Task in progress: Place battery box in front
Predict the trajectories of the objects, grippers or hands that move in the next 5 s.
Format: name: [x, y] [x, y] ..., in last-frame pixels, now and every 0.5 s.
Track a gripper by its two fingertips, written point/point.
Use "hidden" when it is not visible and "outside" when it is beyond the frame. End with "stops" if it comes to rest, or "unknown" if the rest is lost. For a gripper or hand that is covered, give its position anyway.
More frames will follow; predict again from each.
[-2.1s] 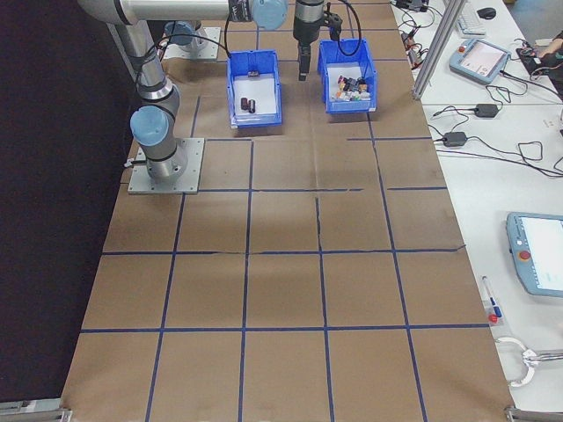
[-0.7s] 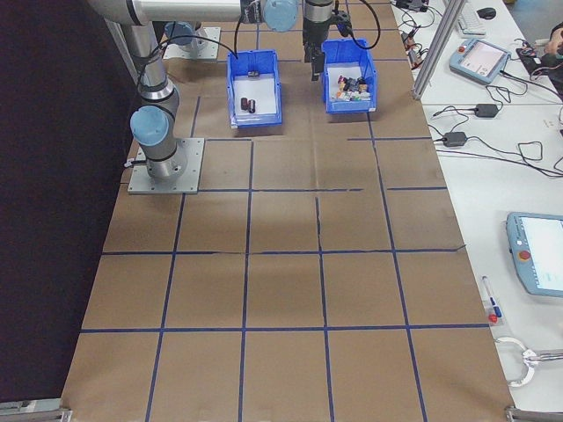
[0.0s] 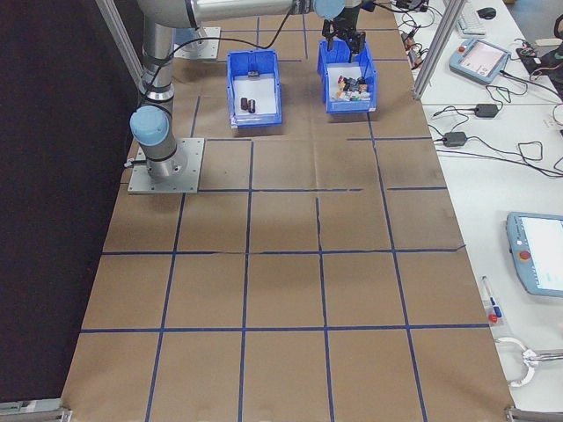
blue bin with colorful push buttons: [347, 76] [347, 76] [347, 76] [347, 76] [347, 76] [347, 76] [354, 76] [365, 76] [376, 78] [377, 104] [379, 130]
robot's left gripper: outside outside [241, 10]/[253, 18] [225, 32]/[245, 36] [219, 52]/[240, 53] [226, 66]/[247, 63] [230, 68]/[250, 64] [231, 69]/[251, 66] [231, 77]/[248, 75] [240, 80]/[240, 80] [242, 77]/[242, 77]
robot's right gripper: [330, 51]/[350, 62] [334, 38]/[357, 43] [323, 43]/[345, 45] [314, 48]/[335, 50] [312, 57]/[332, 59] [317, 65]/[326, 66] [326, 66]/[326, 66] [331, 62]/[331, 62] [350, 66]/[350, 66] [367, 89]/[367, 89] [353, 114]/[353, 114]

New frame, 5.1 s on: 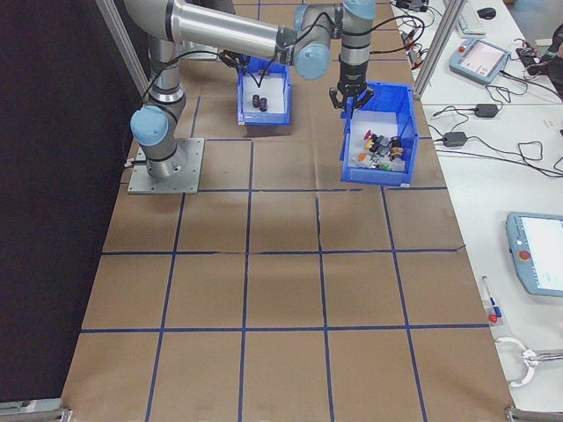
blue bin with dark batteries: [264, 90] [284, 64] [313, 49] [339, 53] [356, 70] [359, 76] [357, 78] [353, 81] stops
blue bin with colorful push buttons: [379, 134] [341, 146] [321, 150] [318, 150] [317, 150] [311, 150] [301, 142] [290, 133] [281, 124] [281, 111] [282, 98]
robot's left gripper: [243, 75]/[243, 75] [264, 52]/[264, 52] [293, 32]/[293, 32] [320, 40]/[320, 40] [336, 58]/[336, 58] [339, 65]/[339, 65] [327, 69]/[340, 64] [321, 68]/[340, 61] [315, 43]/[336, 36] [302, 5]/[322, 6] outside
robot's right gripper: [346, 119]/[346, 119] [307, 136]/[307, 136] [290, 137]/[290, 137] [288, 137]/[288, 137] [288, 136]/[288, 136] [283, 136]/[283, 136] [267, 136]/[267, 136] [260, 125]/[260, 125] [256, 113]/[256, 113] [255, 99]/[255, 99] [258, 83]/[258, 83]

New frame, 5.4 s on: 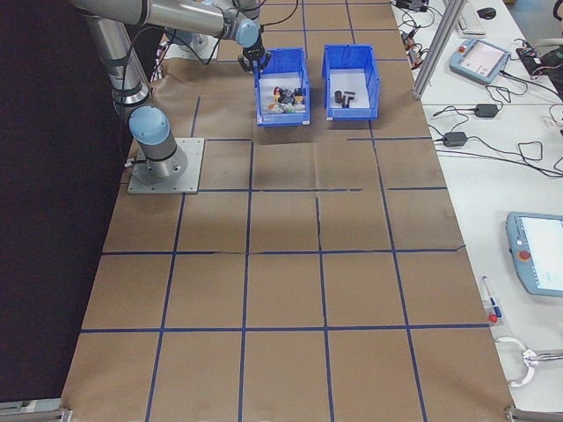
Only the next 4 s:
robot's right gripper: [259, 79]/[259, 79] [254, 83]/[260, 83] [247, 81]/[268, 80] [254, 74]/[276, 73] [271, 76]/[291, 80] [297, 73]/[312, 80] [309, 72]/[314, 87] [314, 69]/[313, 85] [312, 67]/[311, 84]

